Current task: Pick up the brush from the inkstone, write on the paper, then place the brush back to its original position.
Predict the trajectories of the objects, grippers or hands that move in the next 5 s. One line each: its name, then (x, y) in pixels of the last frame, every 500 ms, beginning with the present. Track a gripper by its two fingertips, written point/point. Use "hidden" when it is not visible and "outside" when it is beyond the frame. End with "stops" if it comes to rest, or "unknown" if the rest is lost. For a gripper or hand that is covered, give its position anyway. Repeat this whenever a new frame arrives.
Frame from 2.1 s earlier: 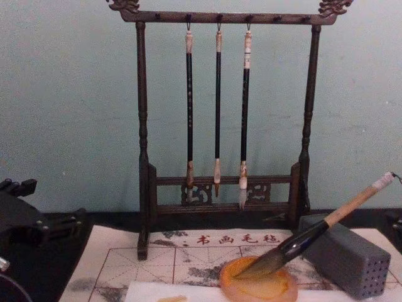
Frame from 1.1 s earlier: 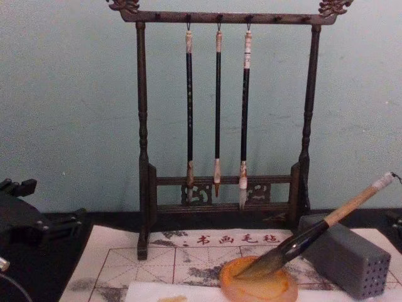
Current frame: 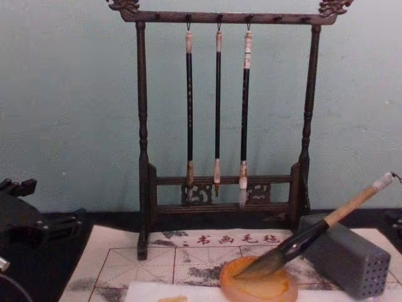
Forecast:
right gripper: (389, 219)/(401, 211) (391, 219)/(401, 211) (381, 206)/(400, 213) (370, 193)/(398, 216) (359, 184)/(391, 217) (347, 181)/(379, 215) (341, 176)/(372, 212) (338, 173)/(368, 210) (335, 173)/(364, 210) (337, 176)/(365, 211) (343, 184)/(359, 201)

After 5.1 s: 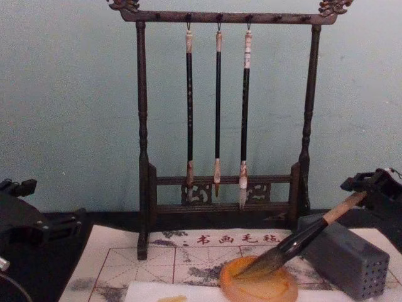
large calligraphy brush with wooden handle: (310, 232) (310, 230) (310, 223) (311, 210) (314, 204) (319, 201) (327, 200) (335, 189) (327, 170) (294, 158) (268, 170)
right gripper: (344, 186)/(358, 199) (347, 188)/(357, 195) (346, 180)/(357, 187) (345, 165)/(355, 171) (343, 157)/(354, 162) (345, 154)/(356, 160) (353, 151)/(364, 156) (360, 139)/(371, 144) (350, 117)/(361, 122) (317, 102)/(328, 107) (285, 112)/(297, 115)

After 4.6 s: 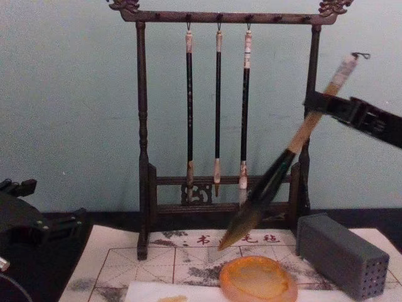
large calligraphy brush with wooden handle: (287, 156) (263, 174) (241, 190) (230, 198) (219, 207) (213, 212) (209, 215) (207, 217) (209, 221) (215, 223) (224, 208)
right gripper: (309, 100)/(320, 104) (279, 115)/(291, 118) (252, 130)/(265, 131) (239, 140)/(252, 140) (226, 151)/(238, 149) (218, 157)/(230, 155) (214, 160)/(227, 157) (211, 162)/(224, 160) (214, 165)/(227, 162) (220, 166)/(233, 163) (232, 151)/(244, 149)

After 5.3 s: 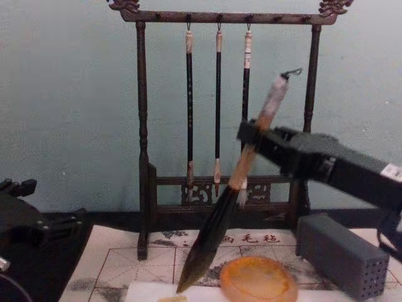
large calligraphy brush with wooden handle: (232, 189) (271, 161) (309, 133) (329, 157) (326, 189) (320, 205) (316, 214) (312, 223) (310, 227) stops
right gripper: (242, 131)/(255, 131) (290, 104)/(301, 107) (337, 76)/(347, 82) (362, 103)/(372, 109) (363, 138)/(373, 145) (358, 158)/(368, 166) (354, 169)/(364, 177) (350, 180)/(360, 188) (348, 184)/(358, 192) (347, 185)/(357, 194) (344, 181)/(361, 200)

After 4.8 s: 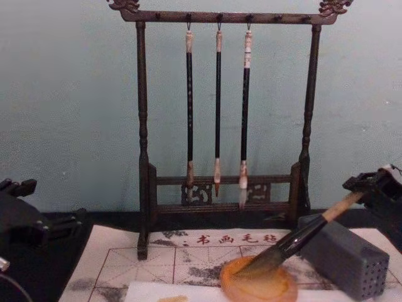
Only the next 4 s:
right gripper: (346, 184)/(357, 194) (340, 176)/(367, 209) (337, 170)/(367, 211) (353, 176)/(383, 214) (354, 192)/(389, 216) (345, 216)/(389, 218) (338, 237)/(385, 226) (337, 244)/(383, 231) (337, 244)/(383, 230)

